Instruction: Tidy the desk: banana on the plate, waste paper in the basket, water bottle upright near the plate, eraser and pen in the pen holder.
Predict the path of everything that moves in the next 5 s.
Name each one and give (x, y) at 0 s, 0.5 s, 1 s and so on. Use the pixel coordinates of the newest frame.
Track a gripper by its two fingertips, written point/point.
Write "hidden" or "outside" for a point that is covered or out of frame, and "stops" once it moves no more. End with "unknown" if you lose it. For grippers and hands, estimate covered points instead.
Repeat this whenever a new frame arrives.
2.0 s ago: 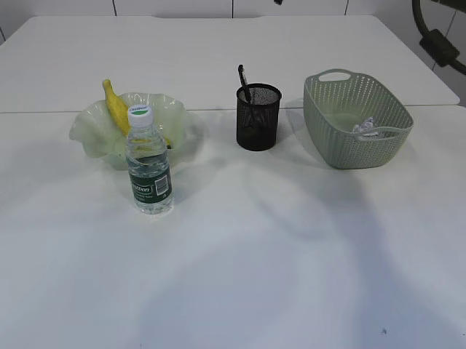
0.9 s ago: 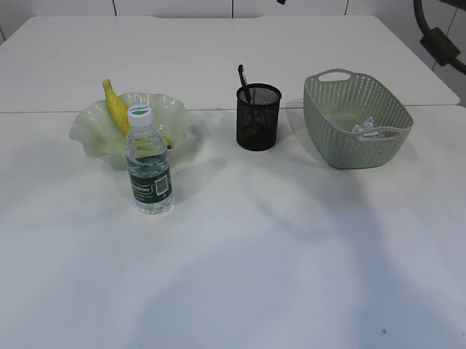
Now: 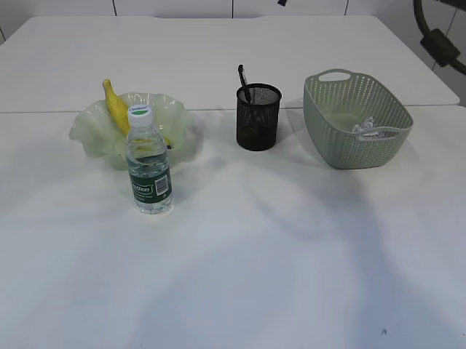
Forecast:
black and clear pen: (282, 2) (283, 2) (297, 6) (307, 9) (314, 11) (315, 10) (305, 9) (299, 12) (300, 9) (289, 15) (280, 13)

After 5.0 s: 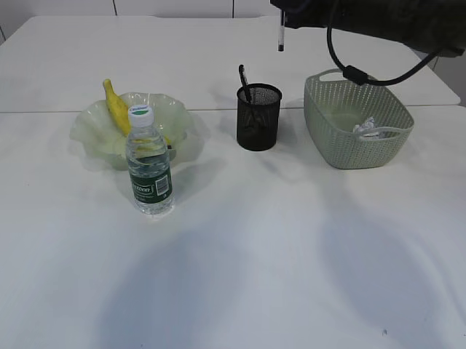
black and clear pen: (282, 12) (263, 28) (262, 43) (264, 51) (264, 51) (264, 53) (264, 60) (261, 66) (262, 69) stops
robot's right gripper: outside (258, 20)/(261, 18) (257, 43)/(260, 42) (260, 50)/(264, 48) (260, 50)/(264, 48) (261, 50)/(264, 49) (261, 58)/(265, 56) (258, 64)/(261, 62) (261, 66)/(264, 65) stops

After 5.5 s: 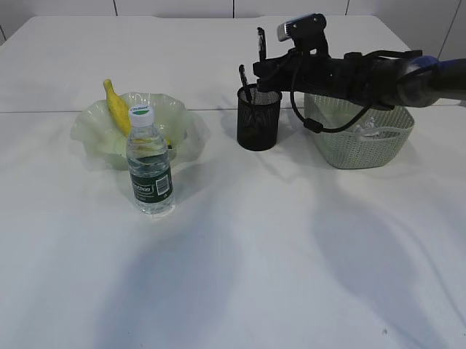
black and clear pen: (263, 71) (263, 73) (262, 74) (262, 75) (262, 76) (262, 78) (257, 93) (253, 104) stops
robot's left gripper: outside outside outside outside outside (7, 4)/(25, 5) (12, 3)/(31, 5) outside/(29, 1) outside/(29, 1) outside/(44, 0) outside
robot's right gripper: (260, 68)/(264, 66) (260, 69)/(264, 67) (260, 70)/(264, 68) (260, 70)/(263, 69) (260, 71)/(263, 69) (259, 74)/(263, 72) (259, 74)/(263, 72) (259, 76)/(265, 73) (262, 71)/(268, 68) (263, 65)/(269, 61) (275, 31)/(282, 27)

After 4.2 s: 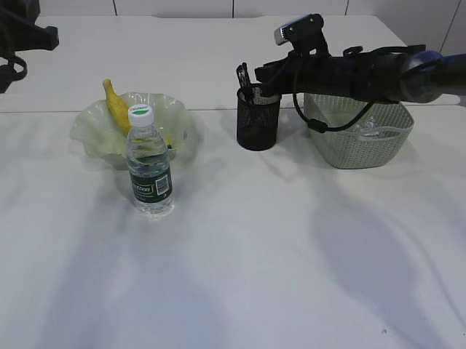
robot's left gripper: outside/(36, 1) outside outside outside outside outside/(19, 41) outside outside outside outside outside
robot's right gripper: (262, 74)/(268, 70) (266, 49)/(272, 45) (282, 34)/(289, 29) (278, 36)/(284, 31) (274, 43)/(280, 38) (272, 42)/(278, 37) (270, 27)/(277, 22) (272, 14)/(278, 9) (271, 13)/(278, 8) outside outside

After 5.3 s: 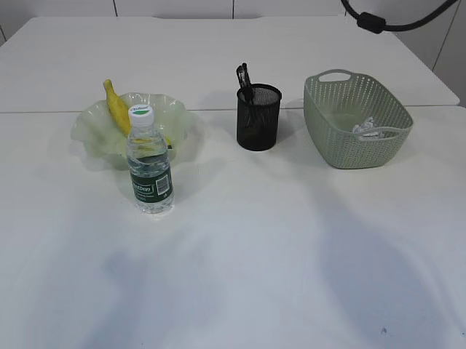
robot's right gripper: outside outside outside outside outside outside outside outside outside (328, 1)/outside (352, 23)/(361, 18)

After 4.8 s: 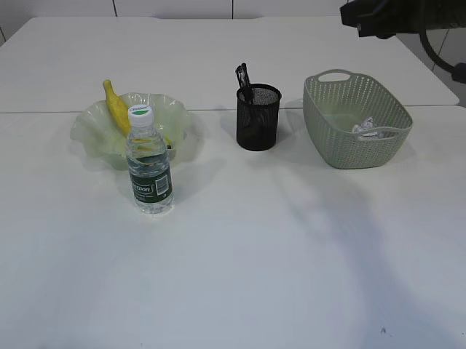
robot's right gripper: (345, 13)/(355, 9) (371, 33)/(381, 28) (389, 65)/(400, 59) (396, 95)/(408, 89) (411, 98)/(423, 92) (436, 121)/(449, 115) (465, 147)/outside outside (461, 145)/outside outside outside

